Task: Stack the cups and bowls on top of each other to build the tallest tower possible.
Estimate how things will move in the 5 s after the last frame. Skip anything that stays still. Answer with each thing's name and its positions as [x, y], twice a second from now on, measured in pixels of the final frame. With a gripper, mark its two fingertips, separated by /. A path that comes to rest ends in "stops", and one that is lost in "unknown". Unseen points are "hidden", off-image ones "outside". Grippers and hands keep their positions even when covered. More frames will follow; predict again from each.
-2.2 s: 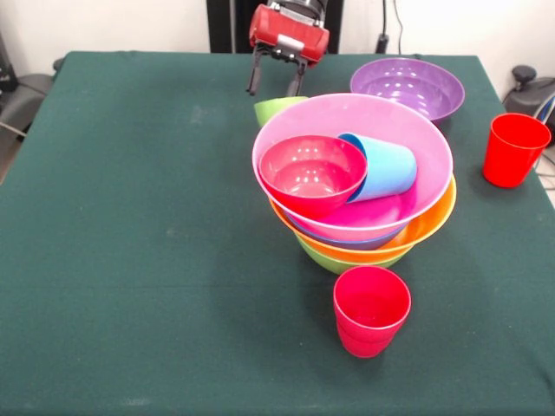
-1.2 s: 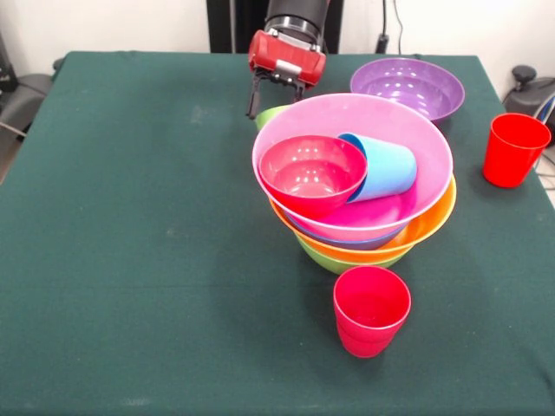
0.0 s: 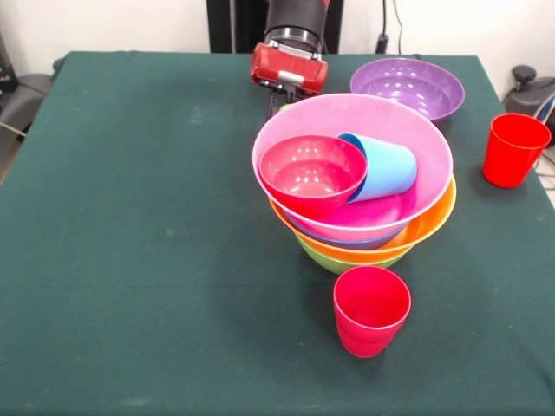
green cup: [300, 135] [307, 131] [263, 104] [221, 88] [206, 91] [197, 78] [238, 56] [247, 66] [249, 93] [291, 104] [319, 114]
gripper: [280, 132]/[280, 132] [289, 127]/[289, 127] [241, 98]/[241, 98] [200, 83]/[200, 83] [181, 91]/[181, 91] [178, 75]/[178, 75] [220, 56]/[220, 56] [223, 68]/[223, 68] [216, 97]/[216, 97] [262, 110]/[262, 110] [299, 114]/[299, 114]

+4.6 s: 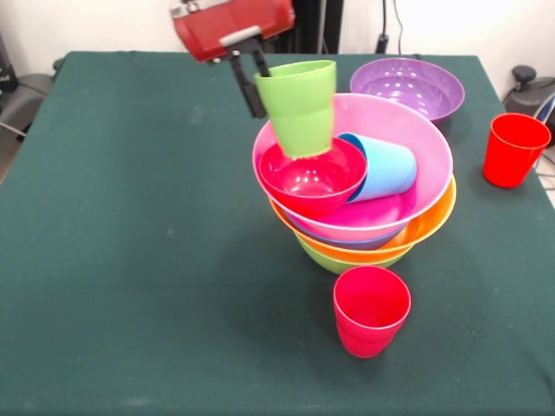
green cup: [299, 107] [323, 115] [308, 130] [298, 138] [308, 155] stops
gripper: [276, 109]/[276, 109] [299, 119]/[299, 119] [282, 133]/[282, 133] [272, 134]/[272, 134] [302, 116]/[265, 126] [317, 96]/[279, 108] [313, 79]/[274, 90] [332, 27]/[293, 39] [364, 16]/[326, 28] [375, 16]/[341, 26] [366, 19]/[334, 26]

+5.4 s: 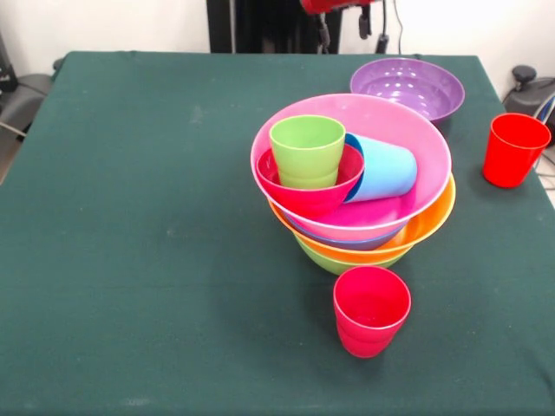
gripper: [365, 40]/[335, 46] [367, 82]/[339, 87] [351, 89]/[325, 91] [345, 88]/[319, 90] [348, 90]/[322, 92] [357, 97]/[331, 100] [374, 112]/[347, 117] [377, 108]/[350, 112] [376, 97]/[350, 102] [372, 93]/[346, 96] [376, 92]/[351, 96]

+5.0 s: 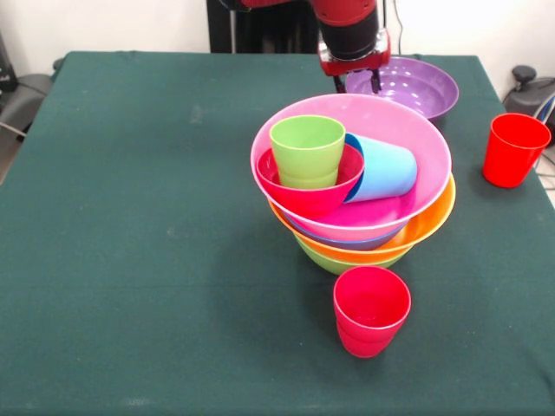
shallow purple bowl: [401, 90] [402, 90] [407, 89] [403, 80] [392, 65] [426, 19] [438, 0] [384, 6] [331, 22] [304, 39] [295, 56]
gripper: [376, 92]/[351, 96] [381, 97]/[357, 101] [369, 95]/[365, 95] [361, 84]/[361, 84] [348, 62]/[348, 62] [374, 32]/[374, 32] [390, 5]/[390, 5] [334, 10]/[334, 10] [282, 27]/[282, 27] [256, 43]/[256, 43] [250, 58]/[250, 58]

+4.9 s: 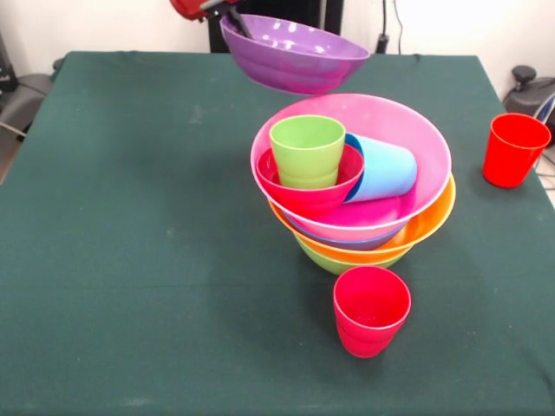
shallow purple bowl: [294, 55] [301, 61] [313, 69] [317, 68] [308, 61] [299, 54] [295, 61] [292, 78] [304, 87] [313, 88] [319, 78]
gripper: [250, 57]/[250, 57] [257, 68]/[257, 68] [273, 80]/[273, 80] [279, 74]/[279, 74] [266, 64]/[266, 64] [256, 57]/[256, 57] [253, 63]/[253, 63] [252, 82]/[252, 82] [261, 94]/[261, 94] [269, 98]/[269, 98] [277, 85]/[277, 85]

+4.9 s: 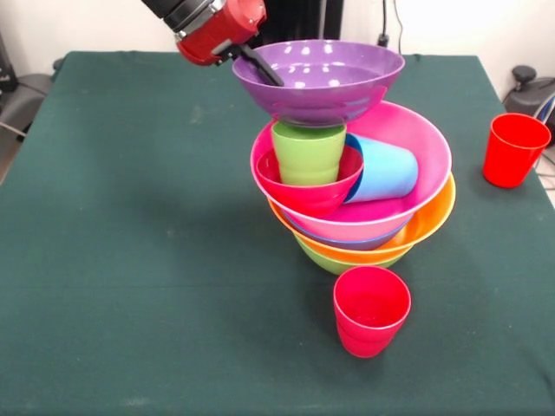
shallow purple bowl: [318, 81] [322, 68] [315, 70] [302, 76] [296, 78] [286, 82] [274, 95] [272, 99] [282, 91] [286, 88] [297, 89]
gripper: [275, 89]/[275, 89] [280, 73]/[280, 73] [269, 77]/[269, 77] [256, 85]/[256, 85] [249, 84]/[249, 84] [241, 85]/[241, 85] [225, 101]/[225, 101] [225, 101]/[225, 101] [234, 94]/[234, 94] [239, 89]/[239, 89] [250, 92]/[250, 92]

